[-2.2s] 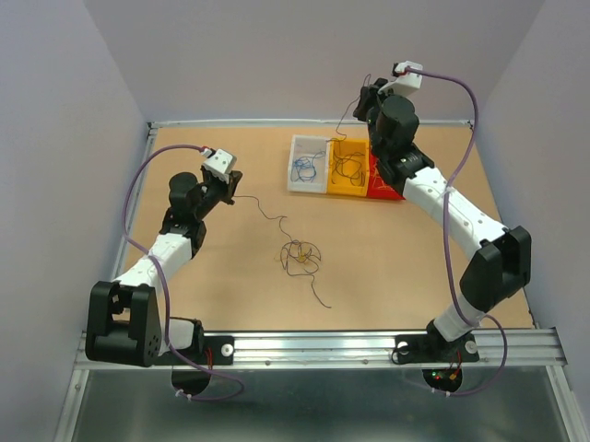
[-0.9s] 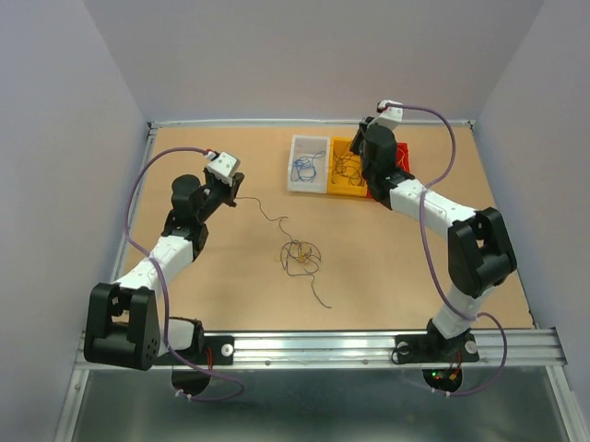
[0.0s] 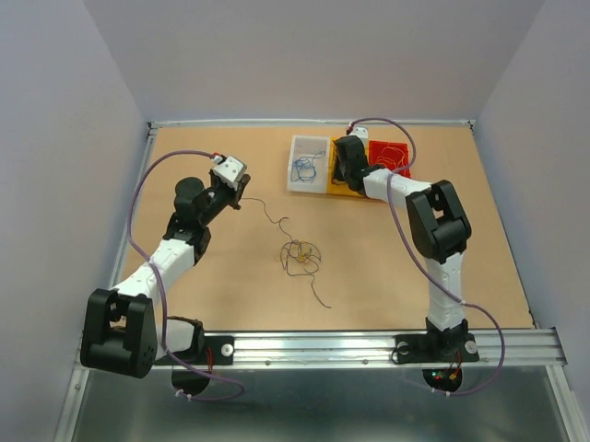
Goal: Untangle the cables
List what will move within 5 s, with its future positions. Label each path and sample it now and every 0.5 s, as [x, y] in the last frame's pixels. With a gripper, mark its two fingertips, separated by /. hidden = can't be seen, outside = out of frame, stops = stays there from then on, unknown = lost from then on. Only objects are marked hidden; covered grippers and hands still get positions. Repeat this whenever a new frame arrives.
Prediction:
dark purple cable: [285, 232] [285, 229] [277, 224] [281, 221] [286, 219] [285, 218] [284, 216] [287, 202] [291, 162] [287, 188] [285, 193]
dark purple cable: [303, 267] [303, 267] [303, 267] [303, 267] [303, 267] [303, 267] [303, 267] [304, 260] [306, 234] [307, 240] [307, 240]
thin yellow cable: [301, 254] [301, 254] [301, 254] [301, 254] [301, 254] [302, 254] [302, 253] [301, 240] [299, 209] [296, 226] [297, 226]
robot's left gripper: [249, 176]/[249, 176] [258, 166]/[258, 166] [262, 130]/[262, 130] [262, 129]/[262, 129] [262, 146]/[262, 146] [258, 145]/[258, 145] [258, 149]/[258, 149] [267, 160]/[267, 160] [270, 163]/[270, 163] [272, 164]/[272, 164] [283, 175]/[283, 175]
robot's right gripper: [338, 169]/[345, 170] [307, 162]/[328, 155] [261, 225]/[272, 204] [266, 230]/[274, 211] [282, 229]/[297, 209] [281, 244]/[291, 228] [284, 239]/[284, 239] [290, 210]/[290, 210] [288, 135]/[288, 135] [282, 181]/[282, 181] [272, 192]/[272, 192]

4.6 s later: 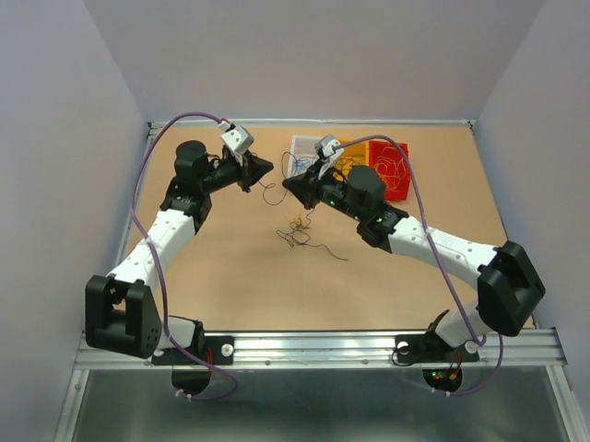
dark purple cable: [287, 190] [285, 194] [284, 206] [284, 208] [284, 213] [285, 219] [285, 220] [291, 214] [304, 189] [313, 163] [325, 130]
dark purple cable: [307, 240] [307, 240] [307, 240] [307, 240] [307, 240] [307, 240] [307, 240] [307, 240] [316, 241] [326, 241] [330, 238]
thin yellow cable: [297, 226] [297, 226] [297, 226] [297, 226] [299, 227] [301, 229] [301, 229] [301, 228] [309, 225] [318, 221] [320, 219]
robot's left gripper: [273, 165]/[273, 165] [284, 179]/[284, 179] [286, 182]/[286, 182] [284, 182]/[284, 182] [282, 179]/[282, 179] [283, 180]/[283, 180] [285, 183]/[285, 183] [277, 176]/[289, 193] [268, 174]/[282, 203] [307, 194]/[315, 221] [339, 207]/[342, 228]
robot's right gripper: [280, 183]/[280, 183] [271, 192]/[271, 192] [266, 190]/[267, 189] [267, 191]/[267, 190] [268, 198]/[268, 197] [267, 202]/[269, 199] [266, 206]/[269, 202] [273, 206]/[273, 206] [313, 148]/[313, 148] [317, 114]/[317, 114] [318, 102]/[318, 102]

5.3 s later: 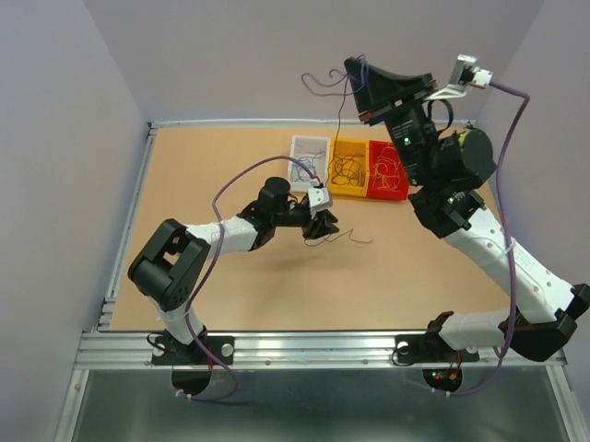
dark purple cable: [338, 99] [395, 69] [405, 76] [356, 90] [355, 108] [355, 121] [349, 147] [344, 166] [343, 172] stops
dark purple cable: [331, 232] [325, 223] [310, 217] [281, 204] [273, 198] stops
robot's left gripper: [338, 221]/[340, 229] [332, 228]/[334, 233] [319, 209]/[319, 210] [302, 193]/[302, 193] [292, 184]/[292, 184] [290, 183]/[290, 184] stops
robot's right gripper: [347, 57]/[347, 57] outside [417, 14]/[417, 14] [376, 29]/[376, 29] [361, 63]/[361, 63] [361, 91]/[361, 91] [354, 136]/[354, 136] [352, 154]/[352, 154] [349, 160]/[349, 160] [350, 136]/[365, 140] [336, 188]/[361, 188]

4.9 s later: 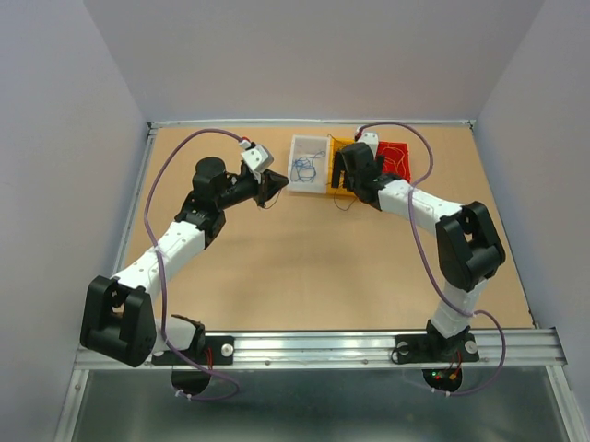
dark purple cable: [348, 167] [348, 167] [348, 167] [348, 167] [348, 167] [351, 192] stops
dark purple cable: [344, 173] [344, 173] [344, 171] [344, 163] [345, 161] [348, 185] stops
white bin with blue cables: [309, 164] [309, 164] [309, 164] [309, 164] [309, 164] [311, 189] stops
yellow bin: [348, 167] [348, 167] [348, 167] [348, 167] [348, 167] [352, 192] stops
red bin with yellow cables: [388, 170] [388, 170] [388, 170] [388, 170] [388, 170] [395, 193] stops
robot's right gripper: [339, 177]/[365, 179] [337, 206]/[354, 205] [340, 198]/[340, 198] [338, 161]/[338, 161] [339, 169]/[339, 169] [345, 199]/[345, 199] [341, 193]/[357, 194] [332, 156]/[359, 156] [329, 158]/[346, 157] [335, 159]/[340, 158] [334, 159]/[334, 159]

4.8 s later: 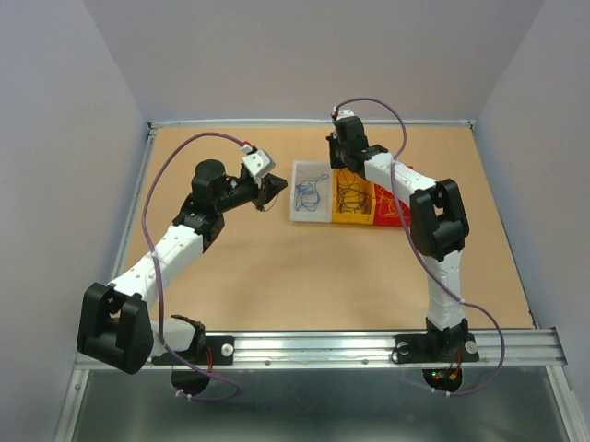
dark purple cable: [269, 200] [270, 200] [272, 201] [273, 201] [274, 204] [279, 207] [280, 207] [279, 206] [279, 206] [281, 208] [282, 210]
robot's left gripper: [287, 182]/[287, 183] [288, 183]/[288, 183] [290, 184]/[290, 184] [291, 185]/[291, 185] [293, 188]/[293, 188] [299, 195]/[299, 196] [305, 211]/[305, 211] [294, 191]/[294, 192] [293, 182]/[293, 183] [296, 186]/[296, 186] [301, 194]/[301, 194]
robot's right gripper: [334, 159]/[334, 159] [338, 160]/[338, 160] [353, 182]/[353, 182] [347, 192]/[347, 192] [336, 180]/[357, 179] [311, 209]/[327, 196] [300, 210]/[307, 195] [295, 207]/[300, 195] [286, 205]/[288, 196] [282, 208]/[283, 201] [282, 203]/[282, 202]

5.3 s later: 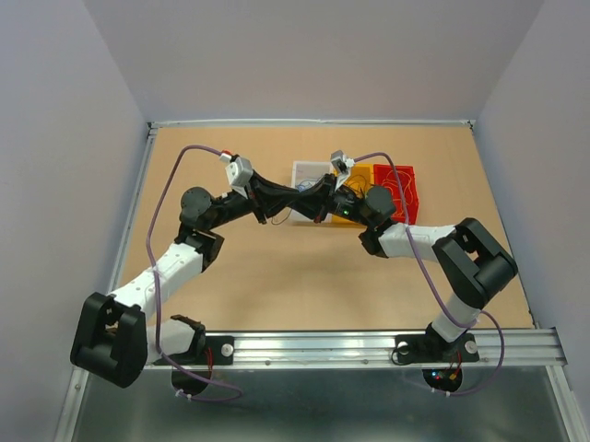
dark purple cable: [283, 211] [287, 209] [301, 207] [309, 211] [308, 216] [310, 224] [297, 215] [273, 198] [249, 185] [226, 181] [231, 177]
thin yellow cable: hidden [299, 194] [309, 188] [315, 193] [310, 198] [309, 203] [315, 197] [328, 180] [357, 172] [409, 178] [394, 224]
robot's left gripper: [298, 190]/[298, 191] [238, 155]/[239, 155] [254, 167]/[275, 188] [283, 182]/[297, 210] [297, 192]/[307, 219] [308, 192]/[315, 213] [312, 197]/[312, 197] [259, 165]/[259, 165] [224, 154]/[224, 154] [206, 158]/[206, 158] [213, 154]/[213, 154]
robot's right gripper: [283, 200]/[283, 200] [296, 195]/[296, 195] [313, 188]/[313, 188] [322, 186]/[322, 186] [317, 187]/[317, 187] [313, 195]/[313, 195] [336, 179]/[336, 179] [398, 166]/[398, 166] [446, 181]/[446, 181] [462, 190]/[462, 190] [435, 184]/[435, 184]

